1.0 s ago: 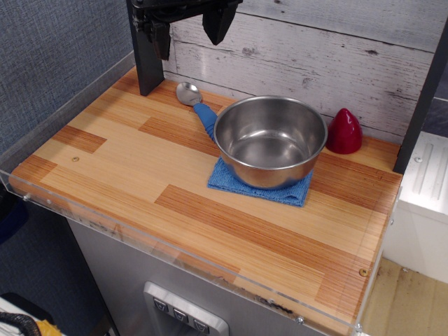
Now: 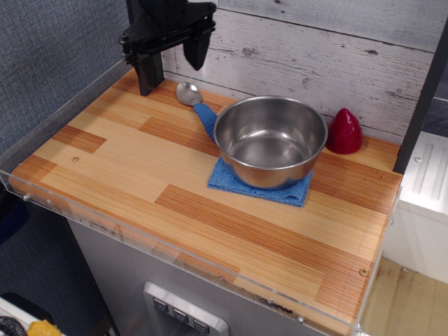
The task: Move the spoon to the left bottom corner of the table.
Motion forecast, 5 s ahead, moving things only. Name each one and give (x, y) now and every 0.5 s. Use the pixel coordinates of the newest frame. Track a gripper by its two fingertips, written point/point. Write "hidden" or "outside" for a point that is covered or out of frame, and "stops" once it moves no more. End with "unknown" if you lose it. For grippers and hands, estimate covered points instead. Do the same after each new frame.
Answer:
blue-handled spoon: (201, 112) (201, 112) (201, 112) (201, 112) (203, 112) (199, 110) (191, 81) (142, 94) (57, 121) (60, 144) (77, 162)
black robot gripper: (150, 87)/(197, 69) (163, 104)/(206, 87) (186, 114)/(226, 101) (199, 127)/(234, 114) (202, 133)/(223, 124) (199, 129)/(219, 120) (192, 100)/(213, 92) (144, 118)/(167, 107) (63, 148)/(87, 136) (66, 170)/(89, 157) (82, 185)/(104, 172)

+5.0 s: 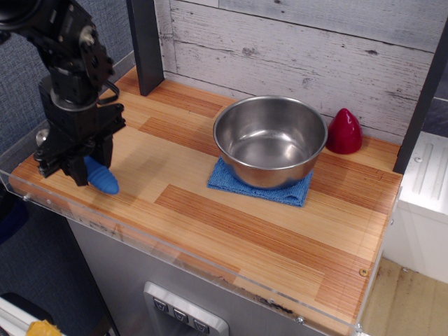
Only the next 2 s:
blue-handled spoon: (77, 162) (86, 172) stops
black robot gripper: (82, 185)/(104, 172) (88, 197)/(115, 180) (84, 200)/(120, 176) (81, 178)/(123, 152) (78, 140)/(124, 115)

